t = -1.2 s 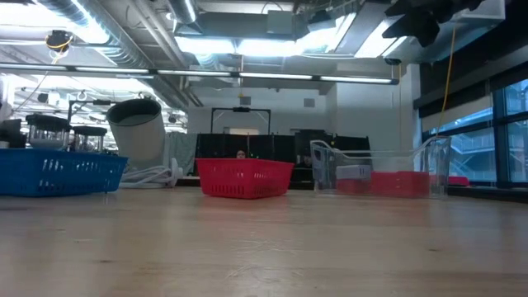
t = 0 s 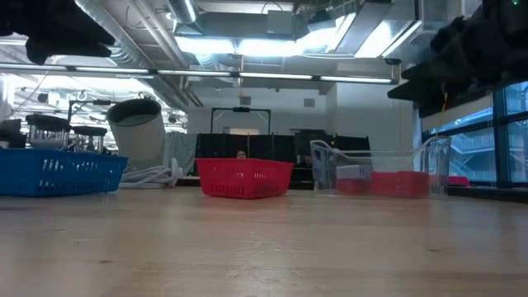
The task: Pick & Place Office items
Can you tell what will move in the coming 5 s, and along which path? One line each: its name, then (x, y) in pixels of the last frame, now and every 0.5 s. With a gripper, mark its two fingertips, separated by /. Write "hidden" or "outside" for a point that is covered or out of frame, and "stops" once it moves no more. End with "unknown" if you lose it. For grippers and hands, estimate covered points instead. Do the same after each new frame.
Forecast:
robot's left gripper: (112, 53)/(115, 43) (103, 28)/(99, 16) (98, 36)/(95, 26) (125, 49)/(126, 40) (191, 65)/(189, 58) (156, 67)/(151, 59) (136, 86)/(130, 78) (135, 67)/(130, 59) (131, 85)/(135, 82) stops
robot's right gripper: (399, 74)/(387, 93) (401, 93)/(387, 106) (402, 91)/(388, 108) (402, 91)/(388, 108) (402, 90)/(388, 107) (402, 91)/(388, 108) (402, 91)/(388, 108) (402, 91)/(388, 108) (402, 91)/(388, 108) (402, 91)/(388, 108) (405, 67)/(392, 86)

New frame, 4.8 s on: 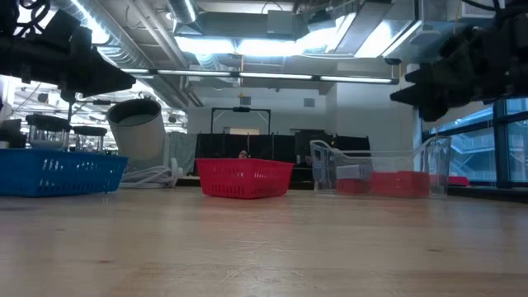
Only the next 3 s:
robot's right gripper: (403, 79)/(389, 97) (406, 59)/(394, 79) stops

